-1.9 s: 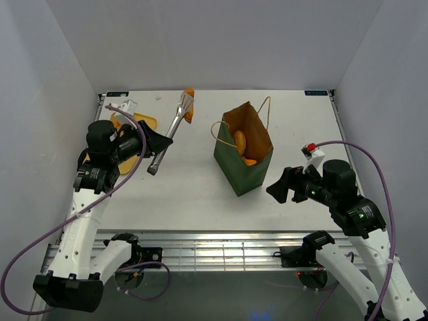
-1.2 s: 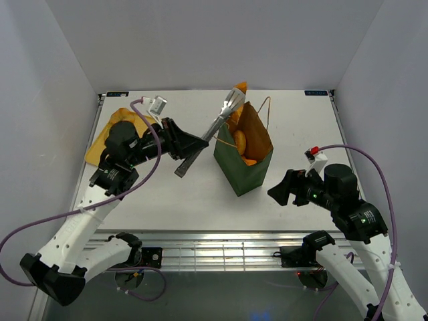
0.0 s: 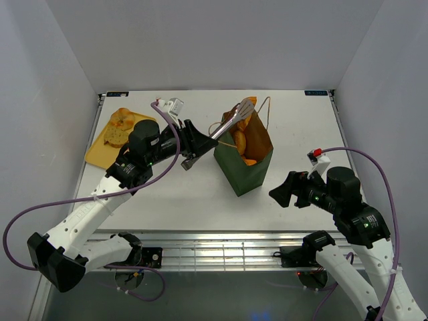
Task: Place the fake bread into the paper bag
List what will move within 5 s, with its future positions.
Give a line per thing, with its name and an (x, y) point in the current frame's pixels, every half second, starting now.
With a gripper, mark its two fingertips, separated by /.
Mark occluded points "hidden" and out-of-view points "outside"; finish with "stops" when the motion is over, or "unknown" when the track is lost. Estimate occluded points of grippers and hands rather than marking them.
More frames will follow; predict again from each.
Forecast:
metal tongs: (220, 132) (219, 133) (219, 135) (219, 134) (211, 126) (178, 107) (133, 128) (114, 141) (113, 145) (113, 149) (112, 151)
bread slice: (246, 113) (247, 116) (248, 119) (251, 127) hidden hidden hidden hidden hidden hidden hidden
robot's left gripper: (211, 140)/(218, 141) (209, 141)/(217, 143) (209, 142)/(217, 144) (208, 142)/(217, 144) (203, 138)/(211, 139) (166, 113)/(180, 115) (121, 139)/(134, 136) (109, 149)/(119, 142) (105, 154)/(113, 147) (108, 162)/(116, 154) (111, 158)/(115, 154)
robot's right gripper: (270, 192)/(288, 189) (270, 192)/(288, 189) (270, 193)/(288, 189) (270, 194)/(288, 191) (270, 194)/(288, 191) (270, 194)/(288, 191) (269, 195)/(287, 191) (265, 195)/(281, 190) (261, 196)/(275, 189) stops

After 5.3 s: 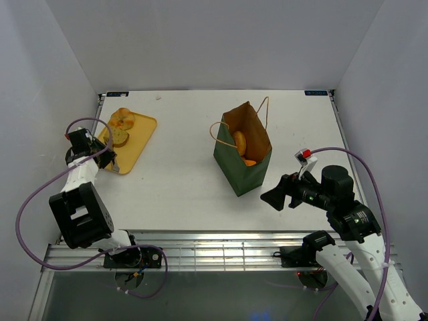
metal tongs: (112, 151) (110, 145) (139, 131) (176, 127) (202, 132) (214, 138) (212, 136) (208, 134) (196, 128) (159, 126) (124, 131)
bread slice: (116, 137) (114, 125) (153, 104) (206, 93) (242, 98) (255, 111) (239, 145) (239, 155) stops
robot's left gripper: (111, 158)/(115, 155) (110, 151)/(112, 148) (138, 137)/(140, 135) (177, 131)/(179, 130) (201, 142)/(202, 142) (209, 146)/(211, 146) (206, 144)/(210, 144) (200, 144)/(205, 144) (190, 136)/(196, 137) (150, 127)/(163, 126) (118, 137)/(129, 132)
robot's right gripper: (261, 195)/(276, 188) (261, 195)/(276, 188) (264, 192)/(279, 186) (266, 192)/(283, 188) (266, 191)/(283, 188) (268, 191)/(285, 189) (268, 192)/(285, 190) (268, 192)/(286, 190) (268, 192)/(285, 189) (267, 192)/(284, 189) (265, 193)/(282, 189)

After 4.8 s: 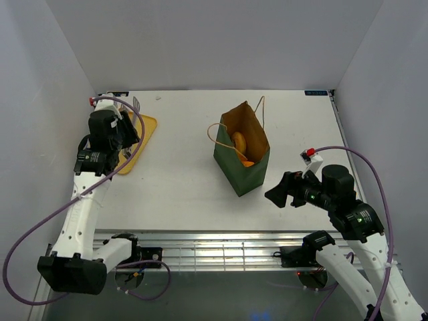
metal tongs: (130, 126) (118, 135) (117, 138) (119, 146) (116, 149) (116, 147) (118, 145) (122, 143) stops
robot's left gripper: (124, 134)/(136, 131) (115, 151)/(120, 144) (115, 148)/(118, 141) (118, 154)/(119, 146) (118, 159)/(118, 150) (119, 156)/(118, 147) (121, 154)/(121, 146) (124, 153)/(124, 145) (125, 153)/(124, 145) (124, 149)/(123, 141) (125, 145)/(124, 141)

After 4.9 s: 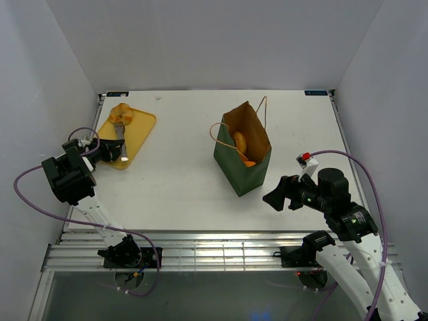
metal tongs: (122, 140) (121, 139) (117, 133) (122, 140) (145, 125) (169, 116) (203, 137) (206, 151) stops
round golden bread roll: (121, 114) (120, 114) (116, 109) (122, 116) (152, 92) (189, 68) (236, 96) (239, 112) (239, 116) stops
robot's left gripper: (125, 146)/(124, 140) (125, 146)/(124, 142) (120, 137)/(120, 134) (125, 144)/(125, 141) (148, 131)/(148, 128) (173, 129)/(174, 128) (201, 149)/(202, 149) (203, 162)/(204, 162) stops

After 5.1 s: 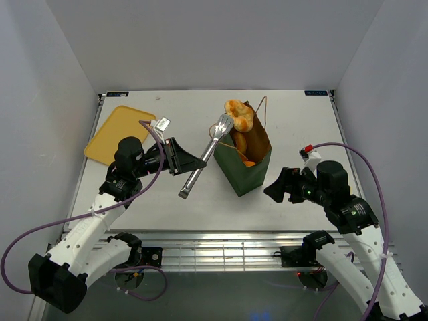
metal tongs: (207, 154) (209, 154) (206, 152) (195, 142) (168, 130) (162, 137) (167, 151) (172, 157) (179, 159) (184, 157) (186, 158)
round golden bread roll: (239, 116) (246, 144) (253, 155) stops
robot's left gripper: (205, 164)/(206, 163) (204, 164)/(206, 163) (203, 164)/(205, 164) (194, 152)/(197, 153) (162, 135)/(168, 136) (156, 143)/(162, 142) (164, 155)/(170, 154) (169, 162)/(176, 161) (176, 164)/(183, 163) (177, 163)/(190, 160) (175, 164)/(192, 160)
robot's right gripper: (265, 190)/(282, 188) (265, 190)/(282, 188) (265, 190)/(282, 189) (265, 190)/(282, 188) (265, 190)/(283, 188) (266, 193)/(283, 191) (267, 195)/(285, 193) stops

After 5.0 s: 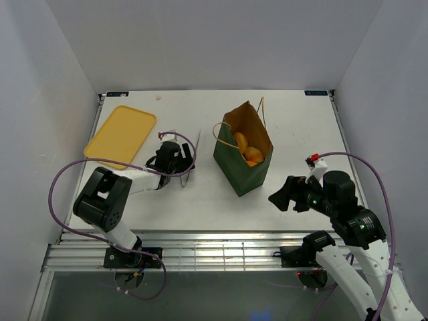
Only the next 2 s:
robot's left gripper: (175, 164)/(192, 161) (173, 158)/(192, 154) (175, 159)/(192, 155) (182, 170)/(195, 167) (190, 182)/(192, 183)
robot's right gripper: (269, 197)/(287, 195) (269, 199)/(287, 197) (267, 201)/(285, 201) (266, 198)/(284, 201) (258, 202)/(272, 205)

